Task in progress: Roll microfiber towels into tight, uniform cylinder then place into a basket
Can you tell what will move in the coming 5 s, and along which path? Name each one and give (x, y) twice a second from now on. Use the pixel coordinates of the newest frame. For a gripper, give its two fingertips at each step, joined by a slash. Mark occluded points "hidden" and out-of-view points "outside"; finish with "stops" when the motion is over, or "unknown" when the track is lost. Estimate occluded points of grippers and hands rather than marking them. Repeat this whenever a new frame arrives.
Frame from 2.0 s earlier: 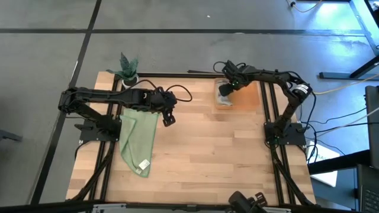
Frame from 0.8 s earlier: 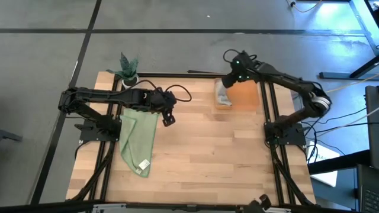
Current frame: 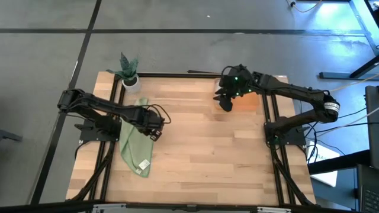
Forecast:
green microfiber towel: (138, 137) (138, 137) (142, 136) (146, 134) (150, 133) stops
robot's left gripper: (148, 130)/(148, 131) (145, 130)/(145, 130) (154, 125)/(155, 125) (163, 123)/(164, 123) (150, 117)/(151, 117) (148, 115)/(150, 116) (145, 117)/(148, 117) (146, 116)/(149, 117) (146, 117)/(147, 117) (147, 114)/(147, 114) (147, 114)/(148, 115)
robot's right gripper: (214, 99)/(215, 94) (213, 99)/(214, 94) (213, 99)/(214, 95) (212, 98)/(214, 94) (212, 98)/(214, 94) (212, 98)/(214, 94) (212, 98)/(214, 94) (212, 98)/(214, 94) (212, 98)/(214, 94) (212, 102)/(212, 97) (210, 109)/(210, 104)

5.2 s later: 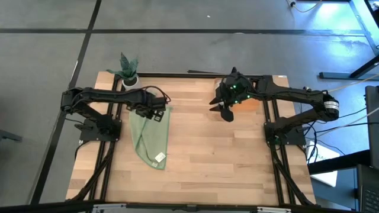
green microfiber towel: (150, 133) (150, 133) (150, 133) (150, 133) (150, 133) (150, 132) (150, 132) (152, 131) (158, 128) (161, 122) (163, 120)
robot's left gripper: (146, 114)/(149, 115) (146, 116)/(149, 117) (148, 116)/(151, 117) (147, 114)/(149, 115) (145, 114)/(148, 115) (144, 115)/(146, 116) (145, 117)/(145, 117) (142, 115)/(142, 115) (145, 103)/(145, 103) (150, 88)/(150, 88) (161, 103)/(161, 103)
robot's right gripper: (210, 110)/(210, 105) (209, 110)/(209, 104) (209, 109)/(209, 104) (209, 109)/(209, 104) (209, 108)/(209, 103) (209, 108)/(209, 103) (209, 108)/(209, 103) (206, 115)/(205, 109) (194, 122)/(192, 116) (192, 124)/(190, 118) (184, 114)/(183, 107)

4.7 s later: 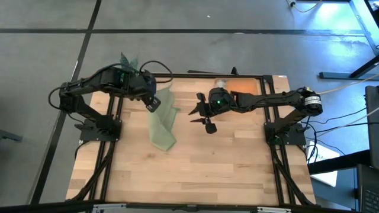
green microfiber towel: (162, 118) (164, 121) (166, 123) (168, 125) (169, 125) (170, 125) (172, 122) (175, 115) (176, 110) stops
robot's left gripper: (152, 92)/(152, 92) (166, 106)/(166, 106) (168, 107)/(168, 107) (168, 106)/(168, 106) (168, 103)/(168, 103) (177, 104)/(177, 104) (176, 98)/(176, 98) (175, 91)/(175, 91) (171, 85)/(171, 85) (167, 82)/(167, 82) (165, 83)/(165, 83)
robot's right gripper: (190, 122)/(188, 115) (182, 114)/(181, 107) (180, 118)/(179, 111) (177, 117)/(178, 110) (176, 115)/(178, 108) (181, 105)/(184, 98) (184, 105)/(188, 99) (185, 106)/(189, 100) (189, 109)/(192, 103) (193, 112)/(196, 107) (194, 117)/(195, 116)

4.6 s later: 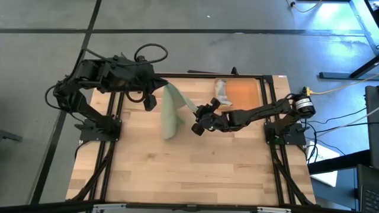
green microfiber towel: (174, 109) (176, 112) (179, 115) (186, 99) (188, 101) (191, 105) (194, 109) (194, 106) (190, 108) (184, 110) (178, 97)
robot's left gripper: (167, 83)/(167, 83) (164, 84)/(164, 84) (154, 88)/(154, 88) (149, 70)/(149, 70) (154, 85)/(154, 85) (155, 99)/(155, 99) (162, 85)/(162, 85) (168, 78)/(168, 78) (159, 91)/(159, 91) (153, 83)/(153, 83) (147, 65)/(147, 65)
robot's right gripper: (193, 112)/(197, 107) (194, 117)/(194, 116) (205, 96)/(205, 96) (212, 86)/(212, 86) (213, 82)/(213, 82) (218, 82)/(218, 81) (219, 102)/(219, 102) (219, 95)/(219, 95) (220, 94)/(220, 94) (213, 100)/(213, 99) (208, 82)/(208, 81)

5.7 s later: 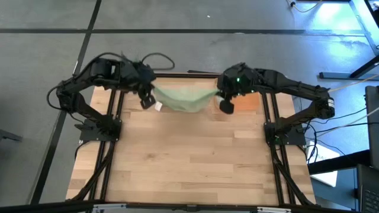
green microfiber towel: (185, 98) (187, 124) (188, 133) (188, 136) (188, 135) (188, 133) (188, 133) (188, 132) (188, 132) (188, 132) (184, 133)
robot's left gripper: (154, 87)/(154, 87) (151, 120)/(151, 120) (155, 144)/(155, 144) (154, 149)/(154, 149) (154, 140)/(154, 140) (155, 135)/(155, 135) (156, 131)/(156, 131) (155, 128)/(157, 129) (161, 129)/(163, 131) (162, 134)/(163, 135) (159, 143)/(160, 145)
robot's right gripper: (213, 94)/(213, 94) (219, 116)/(219, 116) (221, 128)/(221, 128) (219, 131)/(219, 131) (217, 122)/(217, 121) (214, 117)/(214, 117) (213, 115)/(214, 115) (212, 117)/(212, 112) (217, 135)/(218, 131) (216, 136)/(218, 131) (208, 131)/(210, 126)

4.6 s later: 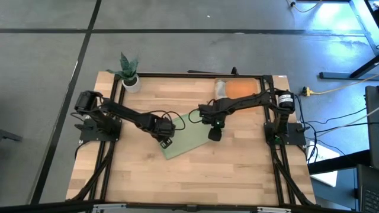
green microfiber towel: (188, 132) (183, 133) stops
robot's left gripper: (161, 135)/(162, 137) (158, 145)/(159, 147) (163, 154)/(164, 156) (158, 146)/(160, 147) (155, 148)/(157, 150) (161, 152)/(163, 154) (164, 153)/(165, 155) (165, 149)/(166, 151) (167, 151)/(168, 153) (166, 149)/(167, 151) (162, 149)/(162, 151)
robot's right gripper: (215, 135)/(216, 130) (207, 129)/(208, 124) (197, 118)/(199, 113) (198, 128)/(199, 123) (204, 129)/(205, 124) (198, 117)/(200, 112) (197, 123)/(198, 119) (198, 133)/(198, 128) (199, 123)/(201, 119) (199, 128)/(198, 123) (203, 145)/(200, 139)

